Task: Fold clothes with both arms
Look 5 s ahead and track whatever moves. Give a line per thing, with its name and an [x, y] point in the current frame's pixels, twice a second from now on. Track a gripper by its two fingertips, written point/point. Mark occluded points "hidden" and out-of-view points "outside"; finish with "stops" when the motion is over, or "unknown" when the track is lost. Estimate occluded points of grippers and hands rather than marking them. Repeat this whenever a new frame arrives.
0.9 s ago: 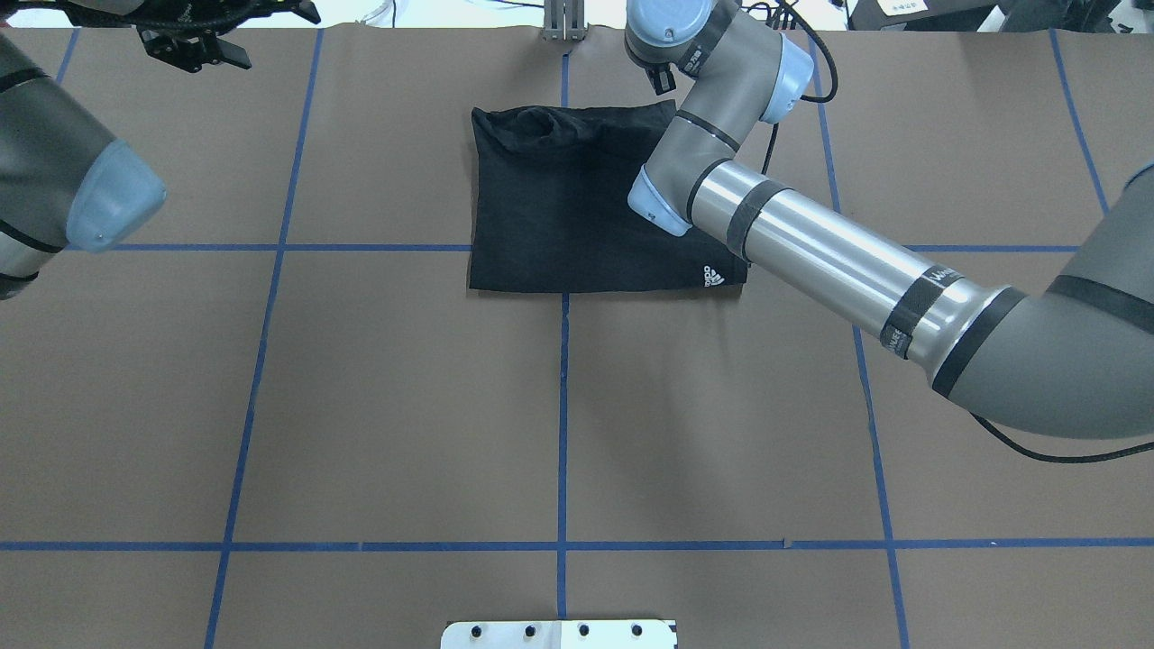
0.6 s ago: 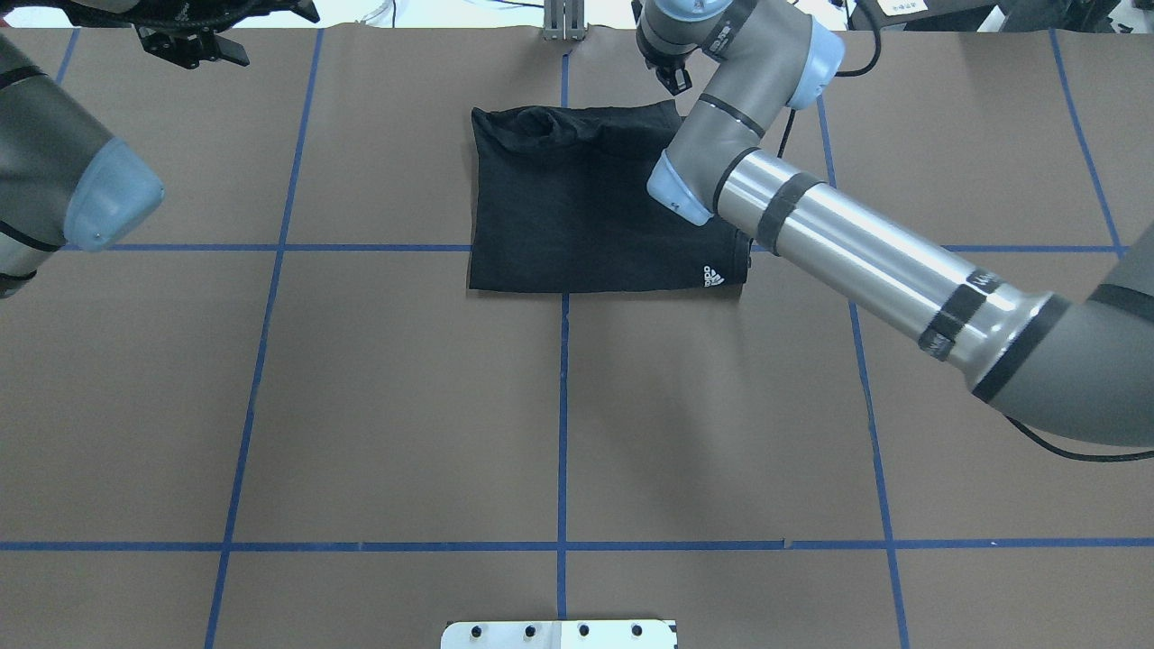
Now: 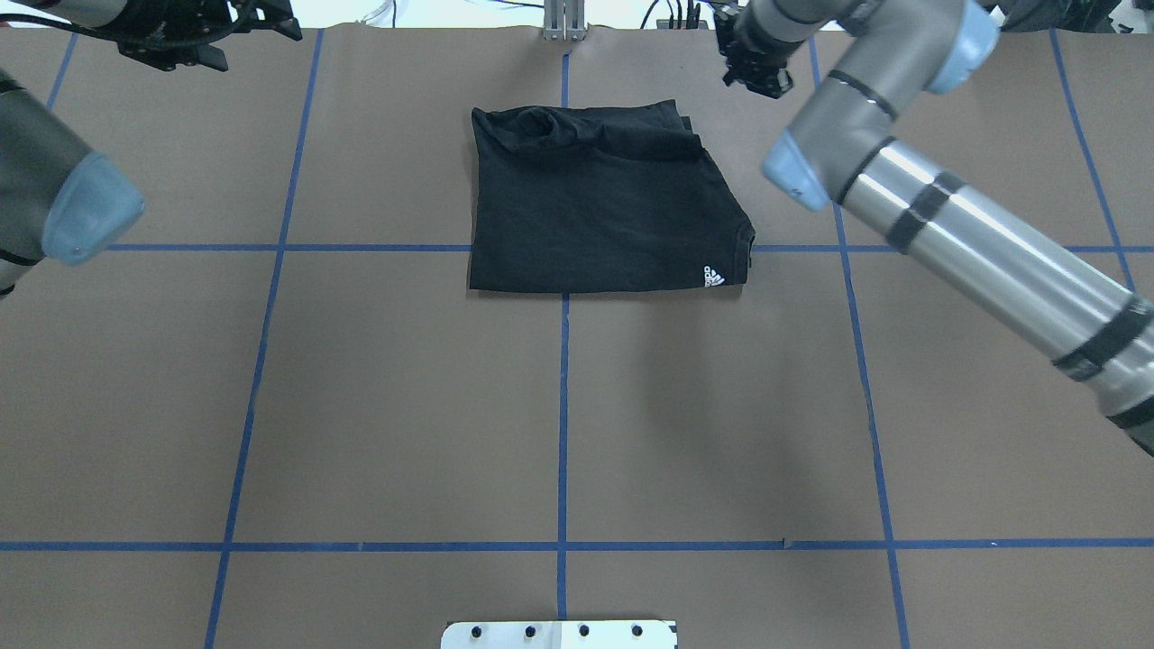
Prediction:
robot's left gripper: [191, 65]/[263, 55] [66, 72]/[137, 95] outside/[13, 125] outside outside outside outside outside stops
robot's right gripper: [822, 93]/[822, 93] [1037, 130]/[1056, 143] outside outside outside outside outside outside outside outside outside

